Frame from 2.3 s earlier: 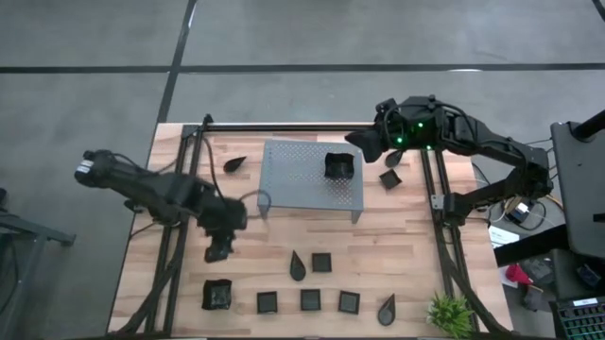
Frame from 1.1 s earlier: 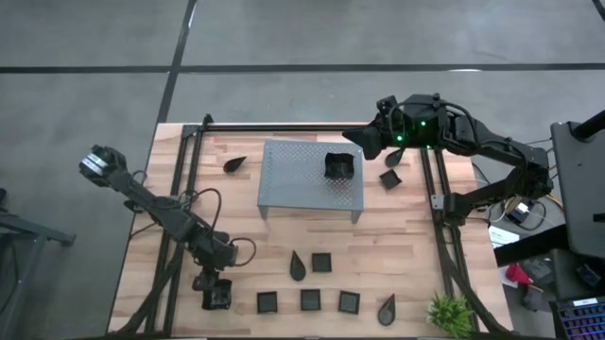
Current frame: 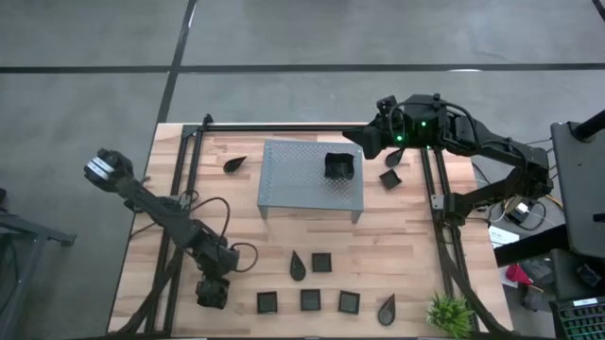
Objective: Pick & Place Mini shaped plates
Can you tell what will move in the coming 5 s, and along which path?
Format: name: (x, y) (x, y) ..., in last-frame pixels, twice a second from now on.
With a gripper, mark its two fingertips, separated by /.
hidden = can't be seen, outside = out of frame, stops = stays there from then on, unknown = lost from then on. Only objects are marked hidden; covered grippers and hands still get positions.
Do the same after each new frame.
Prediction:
black wavy-edged square dish: (213, 294) (240, 252) (259, 203) (267, 144) (271, 121) (274, 122) (281, 122) (289, 121) (312, 130) (337, 142) (339, 157)
robot's left gripper: (219, 282)/(219, 282) (236, 269)/(236, 269) (249, 181)/(249, 181) (244, 122)/(244, 122) (257, 119)/(257, 119) (250, 115)/(250, 115) (259, 118)/(259, 118) (271, 122)/(274, 125) (260, 117)/(273, 130) (260, 117)/(273, 130) (261, 121)/(274, 135)
robot's right gripper: (342, 134)/(344, 133) (342, 135)/(344, 134) (333, 140)/(334, 138) (308, 137)/(310, 133) (288, 132)/(295, 125) (287, 131)/(294, 125) (288, 126)/(294, 121) (292, 117)/(292, 117) (325, 105)/(325, 105) (341, 137)/(342, 137) (344, 157)/(344, 157)

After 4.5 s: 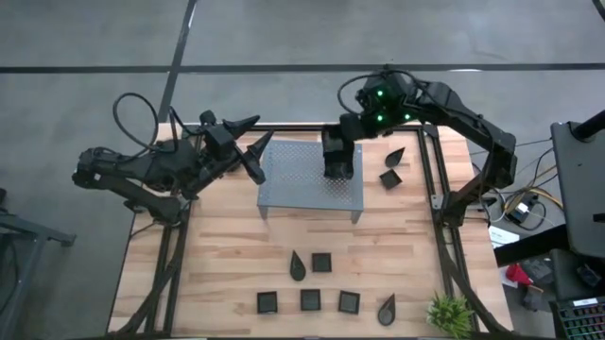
black wavy-edged square dish: (337, 142) (339, 157) (337, 160) (339, 164) stops
robot's left gripper: (260, 117)/(273, 130) (261, 121)/(274, 135) (261, 121)/(273, 135) (260, 122)/(273, 136) (260, 123)/(272, 137) (264, 142)/(274, 155) (268, 188)/(273, 200) (249, 250)/(251, 262) (262, 268)/(262, 280) (263, 281)/(262, 294) (268, 289)/(267, 301)
robot's right gripper: (341, 137)/(342, 137) (344, 157)/(344, 157) (343, 162)/(343, 162) (346, 166)/(347, 166) (342, 162)/(350, 164) (351, 155)/(358, 156) (354, 156)/(361, 155) (348, 162)/(353, 159) stops

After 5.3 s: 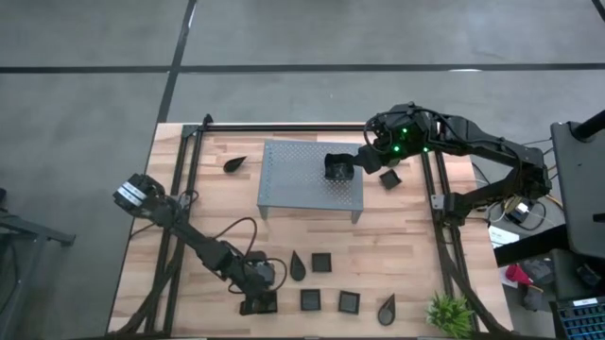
small black square plate: (268, 302) (268, 300) (273, 256) (278, 211) (283, 166) (285, 169) stops
robot's left gripper: (267, 291)/(267, 298) (265, 294)/(265, 294) (273, 240)/(273, 240) (274, 174)/(274, 174) (274, 165)/(274, 165) (276, 166)/(279, 164) (273, 163)/(277, 162) (278, 168)/(281, 169) (282, 168)/(284, 170) (275, 165)/(276, 167) (271, 163)/(272, 165)
robot's right gripper: (348, 162)/(352, 160) (348, 163)/(352, 160) (352, 160)/(355, 157) (352, 159)/(355, 156) (352, 159)/(355, 156) (352, 160)/(355, 156) (353, 167)/(356, 164) (365, 218)/(365, 214) (363, 267)/(364, 257) (361, 289)/(360, 279) (350, 295)/(350, 285)

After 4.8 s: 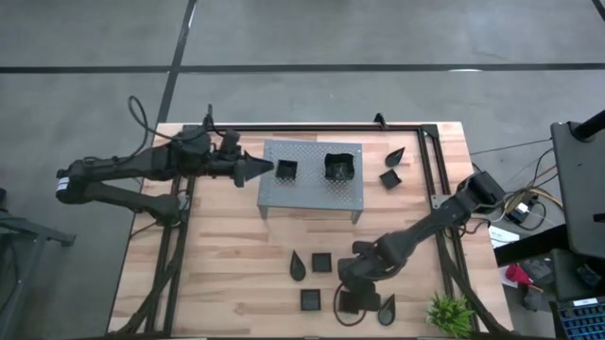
small black square plate: (349, 302) (349, 302) (349, 302) (346, 299) (325, 209) (314, 164) (306, 158) (299, 153) (295, 150) stops
robot's left gripper: (272, 164)/(273, 166) (269, 163)/(270, 165) (268, 163)/(269, 165) (268, 163)/(269, 165) (269, 163)/(270, 165) (282, 158)/(284, 162) (282, 151)/(284, 154) (281, 152)/(284, 156) (277, 149)/(280, 153) stops
robot's right gripper: (356, 291)/(355, 282) (350, 298)/(350, 289) (351, 300)/(351, 294) (347, 294)/(347, 294) (331, 208)/(331, 208) (322, 163)/(322, 163) (305, 152)/(305, 152) (306, 147)/(306, 147) stops

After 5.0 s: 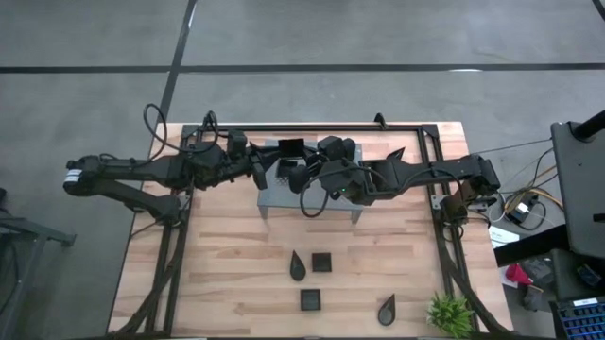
small black square plate: (291, 148) (287, 151) (283, 154) (281, 158) (284, 162) (286, 166) stops
robot's left gripper: (281, 148)/(283, 150) (282, 150)/(282, 150) (275, 155)/(275, 155) (273, 160)/(273, 160) (282, 166)/(282, 166) (278, 166)/(278, 166) (277, 167)/(278, 167) (275, 167)/(279, 166) (276, 149)/(278, 149) (279, 145)/(279, 146) (277, 151)/(276, 153)
robot's right gripper: (301, 148)/(301, 148) (300, 148)/(303, 146) (310, 147)/(322, 137) (314, 149)/(326, 139) (315, 151)/(327, 140) (317, 152)/(329, 142) (317, 152)/(329, 142) (314, 171)/(324, 159) (329, 233)/(338, 224) (342, 262)/(354, 258) (326, 261)/(336, 261)

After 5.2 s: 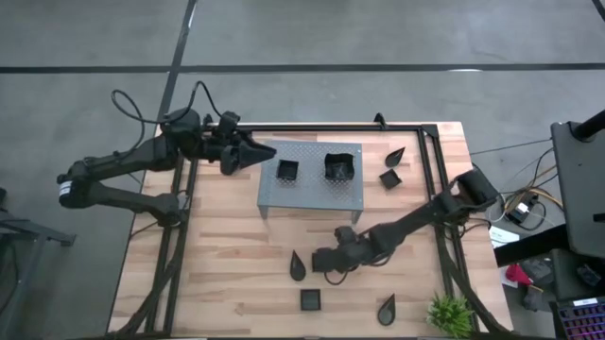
small black square plate: (321, 263) (321, 263) (321, 263) (321, 263) (321, 263) (321, 263) (319, 263) (315, 263) (311, 263) (296, 223) (298, 167)
robot's left gripper: (275, 151)/(274, 154) (274, 153)/(272, 155) (274, 153)/(273, 155) (274, 154)/(273, 157) (274, 155)/(273, 157) (274, 155)/(273, 157) (274, 155)/(273, 157) (274, 155)/(273, 158) (274, 159)/(273, 161) (266, 170)/(265, 173) (269, 162)/(267, 167)
robot's right gripper: (322, 263)/(333, 262) (324, 263)/(333, 262) (328, 263)/(328, 263) (323, 262)/(324, 262) (328, 263)/(328, 263) (330, 262)/(330, 262) (326, 263)/(331, 262) (330, 262)/(332, 261) (315, 263)/(315, 263) (304, 218)/(304, 218) (308, 164)/(308, 164)

